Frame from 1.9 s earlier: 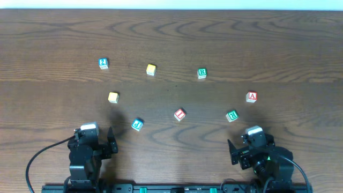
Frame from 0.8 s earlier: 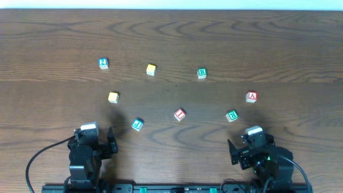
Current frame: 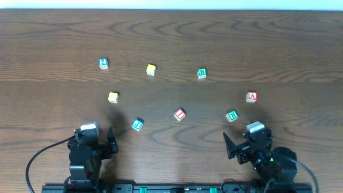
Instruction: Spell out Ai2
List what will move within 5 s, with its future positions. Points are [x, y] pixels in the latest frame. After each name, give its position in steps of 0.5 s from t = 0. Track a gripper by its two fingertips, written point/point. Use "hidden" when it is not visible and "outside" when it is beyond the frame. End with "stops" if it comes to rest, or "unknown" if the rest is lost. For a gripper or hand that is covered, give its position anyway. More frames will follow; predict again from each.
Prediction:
robot's right gripper: [225, 134]/[251, 124] [220, 129]/[232, 133] [209, 120]/[220, 126] [167, 110]/[189, 115] [168, 113]/[189, 124] [170, 112]/[187, 125] [174, 113]/[183, 120] [175, 114]/[183, 120] [177, 114]/[183, 118] [180, 111]/[186, 114] [177, 81]/[184, 83]

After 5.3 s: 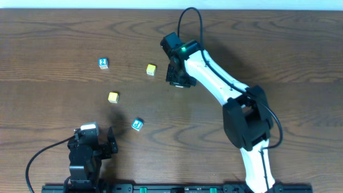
robot's right gripper: [177, 83]/[184, 84] [175, 84]/[181, 85] [174, 84]/[180, 85] [173, 86]/[181, 86] [169, 86]/[185, 87] [178, 67]/[206, 66] [212, 59]/[241, 55] [250, 75]/[278, 82] [249, 93]/[272, 97] [244, 93]/[263, 96] [243, 95]/[256, 97]

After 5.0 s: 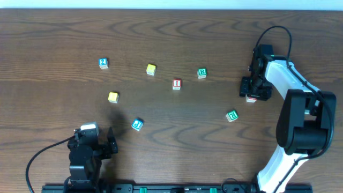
red letter A block: [251, 96] [250, 96] hidden hidden [163, 85] stops
robot's right gripper: [243, 95]/[256, 97] [246, 96]/[253, 97] [197, 64]/[204, 64] [154, 79]/[161, 79] [160, 85]/[166, 85] [162, 85]/[168, 85] [162, 85]/[168, 85] [160, 85]/[170, 85] [155, 77]/[169, 76] [149, 61]/[161, 59] [152, 71]/[152, 71]

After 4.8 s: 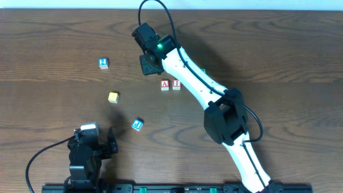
robot's left gripper: [83, 131]/[110, 129] [83, 131]/[110, 129] [83, 131]/[110, 129] [83, 131]/[110, 129] [83, 131]/[110, 129] [96, 131]/[120, 129] [107, 126]/[127, 124] [81, 89]/[109, 85] [92, 65]/[116, 64] [90, 62]/[111, 62] [95, 61]/[112, 61]
robot's right gripper: [154, 67]/[154, 67] [152, 79]/[152, 79] [149, 66]/[149, 66] [148, 50]/[148, 50] [179, 33]/[179, 33] [229, 75]/[241, 70] [209, 103]/[237, 92] [203, 97]/[231, 86] [205, 92]/[234, 81] [207, 87]/[237, 76] [207, 87]/[237, 76]

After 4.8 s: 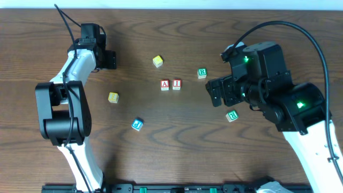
robot's left gripper: [93, 61]/[111, 62] [97, 64]/[113, 64] [100, 61]/[111, 61] [101, 63]/[108, 63] [102, 59]/[109, 58] [165, 51]/[172, 52] [197, 82]/[203, 83] [191, 82]/[197, 83] [185, 80]/[191, 80] [186, 84]/[192, 84] [189, 85]/[195, 86]
robot's right gripper: [207, 87]/[237, 76] [207, 86]/[237, 75] [207, 86]/[238, 75] [208, 85]/[238, 74] [214, 81]/[246, 71] [268, 84]/[314, 77] [279, 103]/[327, 96] stops

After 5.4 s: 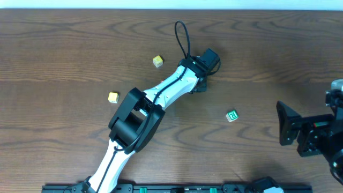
robot's left gripper: [188, 85]/[194, 85] [185, 83]/[191, 84] [185, 83]/[192, 84] [185, 81]/[194, 82] [181, 75]/[190, 76] [185, 65]/[195, 67] [140, 34]/[141, 34] [107, 42]/[108, 42] [144, 73]/[145, 73] [154, 85]/[155, 85] [148, 86]/[149, 85]
robot's right gripper: [278, 103]/[326, 96] [278, 103]/[326, 96] [278, 103]/[326, 96] [278, 103]/[326, 96] [278, 103]/[326, 96] [274, 98]/[321, 91] [255, 76]/[279, 73] [216, 57]/[216, 57] [212, 61]/[212, 61] [201, 76]/[201, 76] [197, 75]/[197, 75]

